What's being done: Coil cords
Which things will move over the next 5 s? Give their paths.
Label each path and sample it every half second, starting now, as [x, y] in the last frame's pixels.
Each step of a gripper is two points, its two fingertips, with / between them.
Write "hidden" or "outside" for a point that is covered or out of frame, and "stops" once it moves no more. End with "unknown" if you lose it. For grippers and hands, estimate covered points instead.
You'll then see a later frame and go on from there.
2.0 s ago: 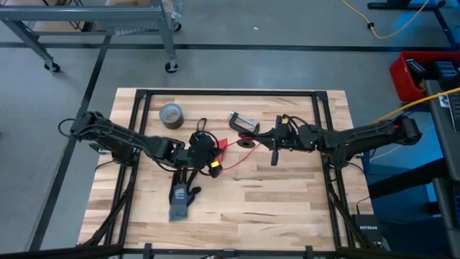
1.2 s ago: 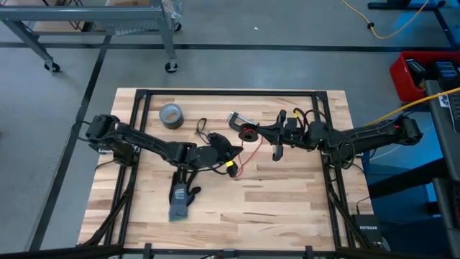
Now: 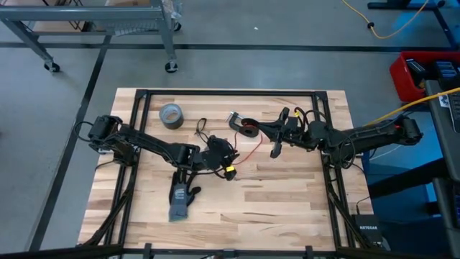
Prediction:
black spool of red wire: [249, 127] [249, 127] [253, 127] [254, 128] [254, 128] [255, 128] [255, 128] [255, 127] [251, 125] [244, 124] [238, 128]
robot's left gripper: [238, 151]/[240, 153] [237, 146]/[239, 148] [234, 145]/[236, 147] [234, 144]/[236, 147] [233, 140]/[235, 142] [229, 143]/[230, 145] [226, 145]/[227, 147] [225, 146]/[226, 147] [236, 152]/[236, 152] [244, 157]/[244, 157] [252, 159]/[252, 159]
robot's right gripper: [256, 124]/[257, 123] [256, 124]/[256, 124] [262, 124]/[262, 124] [263, 125]/[263, 125] [263, 125]/[263, 125] [263, 126]/[263, 125] [263, 125]/[263, 125] [263, 125]/[263, 125] [259, 122]/[259, 121] [252, 121]/[252, 121] [244, 125]/[244, 124]

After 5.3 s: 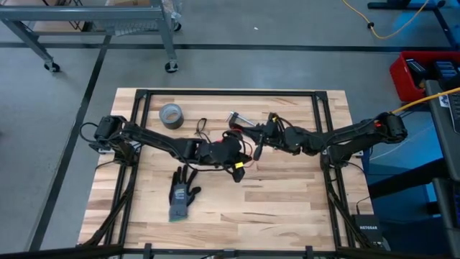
black spool of red wire: [235, 130] [236, 138] [241, 142] [247, 146] [248, 147] [249, 146] [255, 142] [256, 133] [248, 129] [241, 130] [237, 133]
robot's left gripper: [252, 157]/[252, 157] [250, 156]/[250, 156] [243, 155]/[243, 155] [237, 155]/[237, 155] [236, 155]/[237, 156] [231, 163]/[231, 163] [226, 155]/[227, 156] [231, 153]/[231, 153] [245, 157]/[245, 157] [250, 157]/[250, 157] [250, 152]/[250, 152]
robot's right gripper: [242, 129]/[242, 129] [243, 137]/[243, 137] [247, 145]/[247, 145] [255, 146]/[255, 146] [254, 141]/[254, 140] [255, 139]/[255, 139] [261, 135]/[261, 134] [264, 127]/[264, 127] [255, 123]/[255, 123] [246, 127]/[246, 127] [244, 132]/[244, 132]

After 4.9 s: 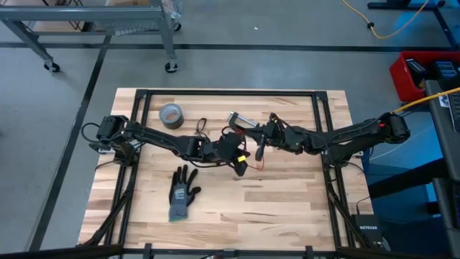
black spool of red wire: [237, 132] [236, 136] [238, 139] [241, 136] [246, 129] [248, 127] [249, 124] [249, 122] [243, 129] [241, 133] [241, 134]
robot's left gripper: [250, 153]/[250, 153] [250, 151]/[250, 151] [250, 158]/[251, 159] [245, 157]/[248, 162] [245, 160]/[247, 163] [244, 161]/[246, 163] [245, 157]/[245, 157] [250, 159]/[250, 159] [254, 161]/[254, 161] [251, 162]/[251, 162] [255, 164]/[255, 164]
robot's right gripper: [244, 131]/[244, 130] [245, 137]/[245, 136] [245, 136]/[245, 136] [248, 131]/[249, 131] [253, 125]/[253, 124] [255, 123]/[255, 123] [256, 120]/[256, 120] [257, 118]/[257, 118] [250, 125]/[250, 125] stops

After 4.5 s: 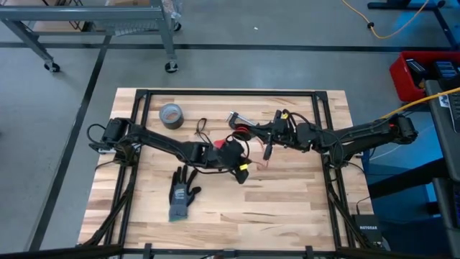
black spool of red wire: [241, 133] [241, 134] [242, 135] [244, 137] [247, 138] [249, 137] [248, 137] [248, 143] stops
red wire: [256, 155] [257, 155] [257, 155] [255, 156] [252, 154] [249, 152] [250, 149] [248, 148] [245, 150] [245, 148] [244, 146]
robot's left gripper: [251, 162]/[251, 162] [255, 164]/[255, 164] [258, 162]/[258, 162] [257, 161]/[257, 161] [239, 156]/[239, 156] [238, 155]/[238, 155] [245, 151]/[245, 151] [240, 145]/[240, 145] [234, 144]/[234, 144] [238, 139]/[238, 139] [243, 136]/[243, 136]
robot's right gripper: [249, 127]/[249, 127] [249, 127]/[249, 127] [249, 131]/[249, 131] [249, 134]/[249, 134] [254, 133]/[254, 133] [256, 129]/[256, 129] [256, 129]/[256, 129] [254, 137]/[254, 136] [254, 143]/[254, 142] stops

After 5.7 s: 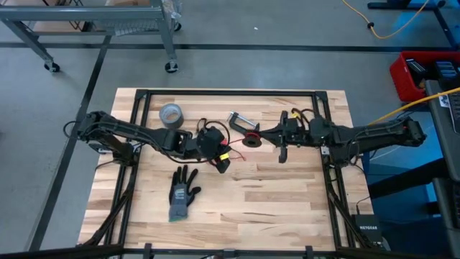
black spool of red wire: [252, 140] [253, 134] [262, 130] [274, 133] [274, 135] [268, 139] [267, 134] stops
red wire: [237, 150] [239, 150] [243, 150] [250, 152] [251, 153] [249, 154] [247, 152] stops
robot's left gripper: [231, 147]/[231, 147] [232, 155]/[233, 157] [227, 151]/[228, 153] [190, 143]/[191, 144] [196, 158]/[196, 158] [222, 158]/[223, 158] [236, 154]/[239, 159] [249, 151]/[251, 156] [251, 149]/[253, 153] [251, 152]/[254, 157] [252, 156]/[254, 160]
robot's right gripper: [258, 134]/[258, 134] [261, 128]/[261, 127] [268, 125]/[268, 125] [283, 127]/[283, 127] [280, 131]/[280, 131] [273, 134]/[273, 134] [274, 132]/[274, 132] [272, 128]/[272, 128] stops

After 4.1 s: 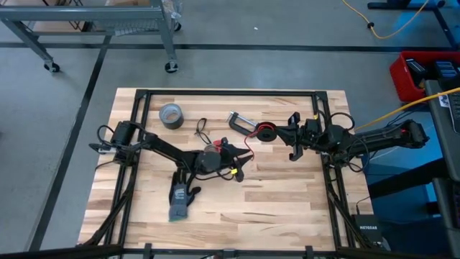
black spool of red wire: [266, 132] [266, 133] [266, 134] [266, 134] [267, 132] [267, 130] [267, 130] [267, 130] [263, 131] [258, 133] [255, 135]
red wire: [247, 149] [248, 149] [248, 150] [249, 150] [249, 149] [249, 148] [251, 148] [251, 148] [252, 153] [254, 159] [254, 163]
robot's left gripper: [251, 150]/[253, 154] [252, 153]/[254, 157] [251, 156]/[253, 161] [252, 157]/[254, 162] [253, 153]/[255, 158] [253, 153]/[255, 157] [258, 152]/[260, 156] [258, 155]/[259, 156] [264, 162]/[264, 162] [268, 170]/[268, 170] [267, 166]/[267, 166]
robot's right gripper: [273, 128]/[273, 127] [273, 127]/[273, 127] [273, 128]/[273, 128] [272, 130]/[272, 130] [274, 128]/[273, 127] [274, 126]/[274, 126] [273, 126]/[273, 126] [274, 126]/[274, 126] [272, 122]/[272, 122] [265, 127]/[265, 126] [262, 133]/[262, 133]

